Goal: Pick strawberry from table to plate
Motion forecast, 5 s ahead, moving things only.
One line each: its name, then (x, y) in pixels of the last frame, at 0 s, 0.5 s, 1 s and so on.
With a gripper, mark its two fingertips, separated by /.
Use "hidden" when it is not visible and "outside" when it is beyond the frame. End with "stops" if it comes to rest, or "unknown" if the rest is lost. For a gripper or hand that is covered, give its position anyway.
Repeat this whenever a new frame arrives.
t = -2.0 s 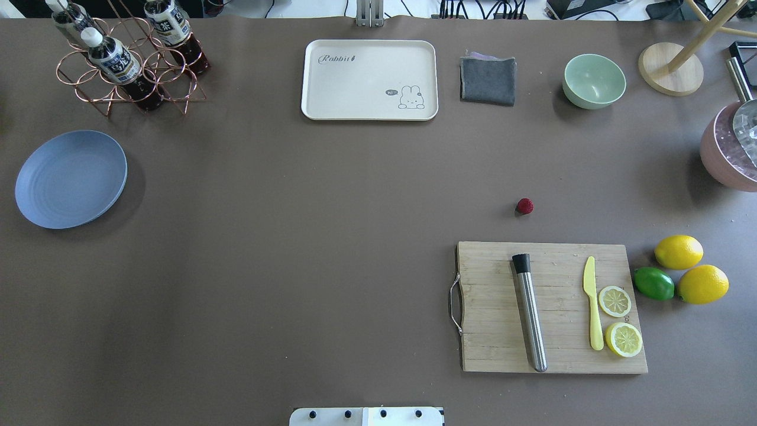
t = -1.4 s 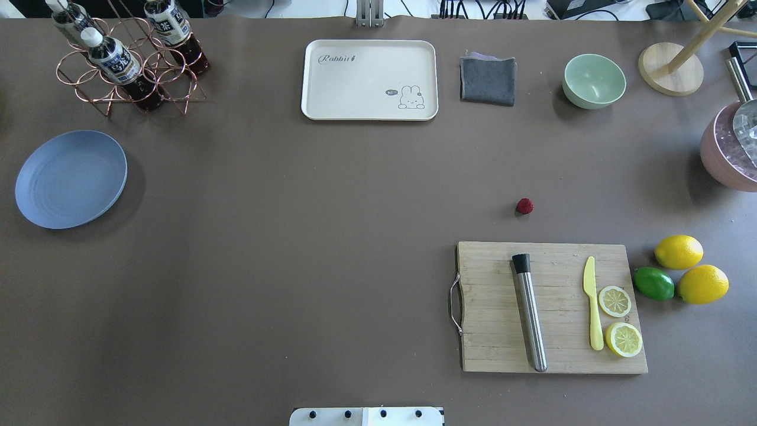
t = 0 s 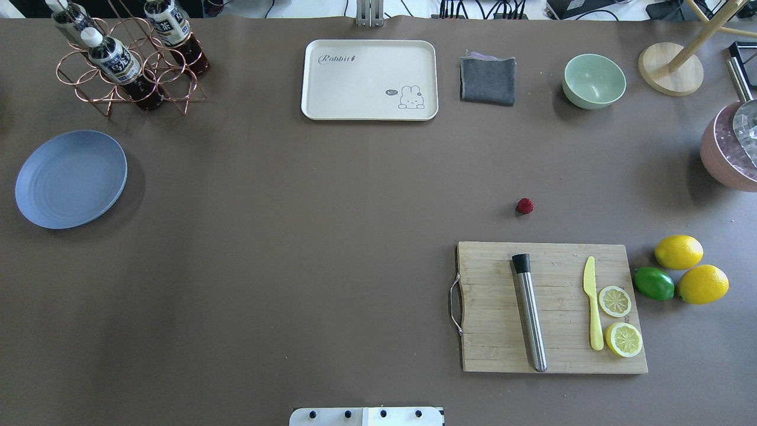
robot's left gripper: outside outside outside outside outside outside outside/(9, 172) outside/(27, 189) (1, 189)/(32, 198) (7, 194)/(29, 200) (24, 195)/(27, 196)
robot's right gripper: outside outside outside outside outside outside (727, 135)/outside (713, 136)/(756, 147) stops

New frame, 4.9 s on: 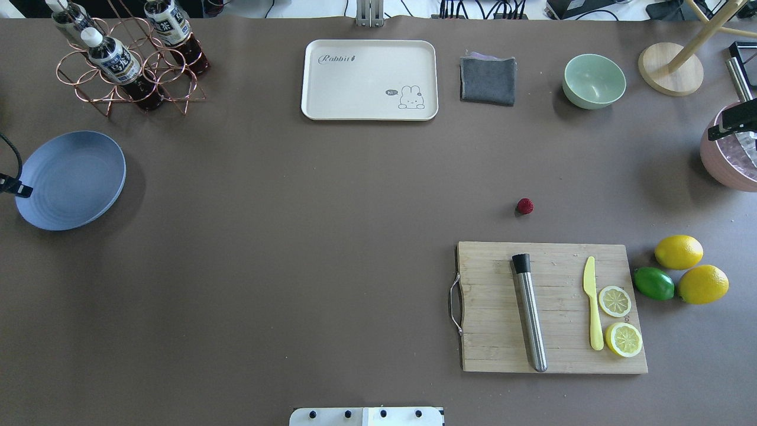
blue round plate: (70, 181) (121, 175) (171, 169) (250, 172) (334, 191) (359, 213) (362, 225) (360, 227) stops
robot's left gripper: (21, 197)/(25, 198) (39, 176)/(40, 176) (93, 156)/(95, 155) (197, 180)/(199, 179) (285, 204)/(287, 203) (306, 226)/(308, 225) (307, 233)/(309, 233) (293, 228)/(313, 224) (278, 224)/(318, 215) (270, 220)/(309, 212) (263, 221)/(303, 212)
robot's right gripper: (711, 135)/(754, 145) (706, 132)/(750, 141) (684, 127)/(728, 134) (625, 129)/(669, 136) (595, 138)/(638, 146) (559, 162)/(603, 168) (537, 184)/(581, 188) (515, 192)/(557, 196) (511, 194)/(553, 197) (507, 197)/(548, 201) (506, 203)/(543, 207)

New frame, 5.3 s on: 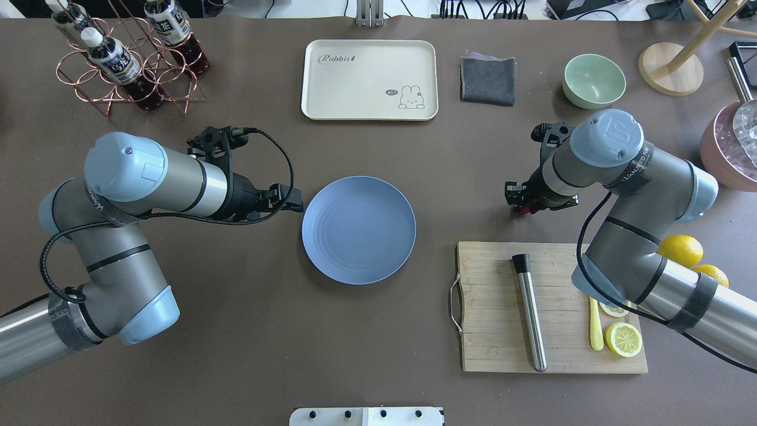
small red strawberry: (524, 206) (523, 191) (486, 198) (444, 209) hidden hidden hidden hidden hidden hidden hidden
robot's left gripper: (261, 221)/(301, 213) (262, 221)/(302, 213) (207, 204)/(247, 203) (111, 172)/(150, 185) (15, 165)/(57, 179) outside outside outside outside outside outside
robot's right gripper: (513, 207)/(531, 209) (515, 192)/(530, 195) (481, 183)/(497, 186) (431, 209)/(448, 212) (393, 236)/(409, 238) (364, 231)/(380, 233) (358, 228)/(374, 230) (357, 231)/(372, 233) (357, 238)/(373, 240) (342, 231)/(383, 236) (385, 202)/(432, 208)

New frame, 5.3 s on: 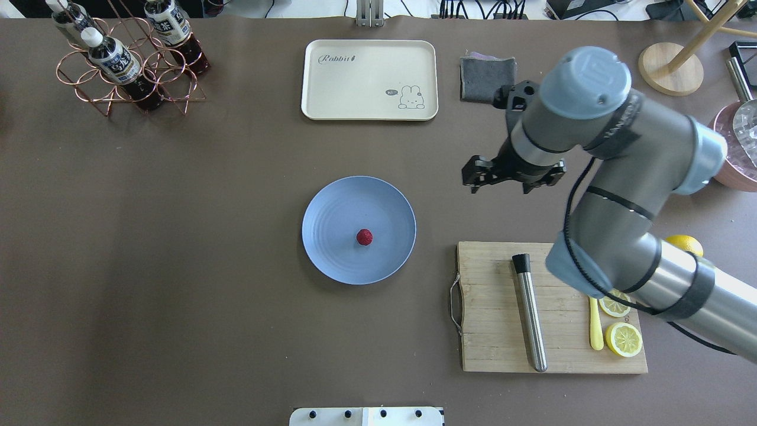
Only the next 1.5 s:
robot's right gripper: (472, 189)/(519, 189) (625, 171)/(672, 164) outside outside

